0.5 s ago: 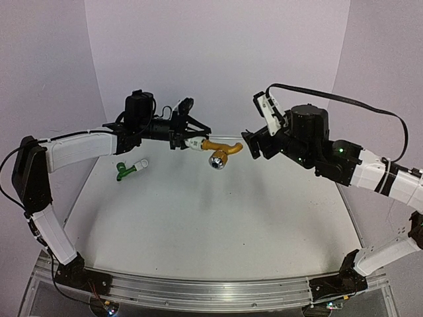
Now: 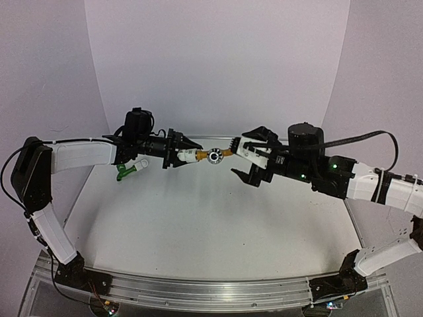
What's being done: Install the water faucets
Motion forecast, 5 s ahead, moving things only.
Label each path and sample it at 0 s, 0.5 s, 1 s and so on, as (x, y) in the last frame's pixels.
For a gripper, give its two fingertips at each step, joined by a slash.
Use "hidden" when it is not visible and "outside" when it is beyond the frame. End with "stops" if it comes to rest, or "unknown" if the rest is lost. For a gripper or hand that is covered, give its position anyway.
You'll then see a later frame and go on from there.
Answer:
orange faucet: (215, 155) (214, 153) (212, 151) (209, 146) (208, 147) (213, 148) (214, 152) (210, 156) (209, 157) (208, 156) (206, 147)
white pipe elbow fitting: (187, 155) (186, 154) (185, 152) (181, 138) (177, 141) (186, 132) (187, 138) (182, 153) (181, 154) (180, 154) (181, 140)
left gripper: (202, 147)/(194, 160) (201, 144)/(191, 158) (200, 142)/(189, 155) (197, 128)/(192, 142) (193, 134)/(192, 150) (203, 121)/(202, 132) (203, 126)/(197, 138) (197, 144)/(188, 157) (195, 147)/(187, 160) (195, 145)/(186, 158) (196, 127)/(195, 136)
right gripper: (241, 135)/(231, 169) (227, 138)/(220, 165) (213, 142)/(208, 160) (209, 141)/(206, 151) (205, 141)/(203, 146) (228, 135)/(227, 139) (244, 136)/(237, 156) (227, 144)/(220, 176) (207, 149)/(205, 174) (202, 148)/(199, 165) (204, 139)/(197, 151)

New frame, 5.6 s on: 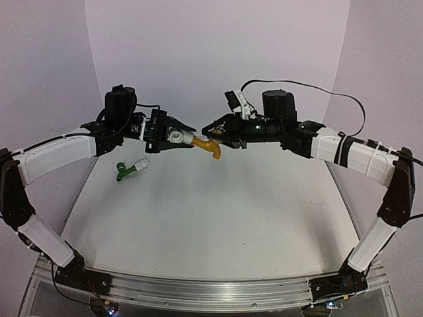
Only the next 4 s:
orange faucet: (210, 143) (215, 153) (219, 162) (220, 166) (218, 168) (215, 166) (205, 170) (171, 189) (158, 201)
white pipe elbow fitting: (180, 136) (186, 144) (192, 152) (193, 155) (192, 157) (190, 155) (184, 153) (154, 172) (143, 187)
left gripper: (196, 130)/(193, 147) (202, 136)/(195, 151) (209, 143)/(197, 156) (209, 147)/(197, 159) (209, 148)/(196, 160) (204, 145)/(193, 157) (197, 143)/(186, 154) (163, 166)/(152, 175) (137, 160)/(124, 177)
right gripper: (204, 127)/(202, 132) (216, 128)/(211, 144) (228, 129)/(220, 155) (219, 145)/(215, 178) (212, 158)/(209, 179) (211, 157)/(208, 166) (208, 163)/(205, 168) (224, 167)/(224, 171) (248, 161)/(247, 165)

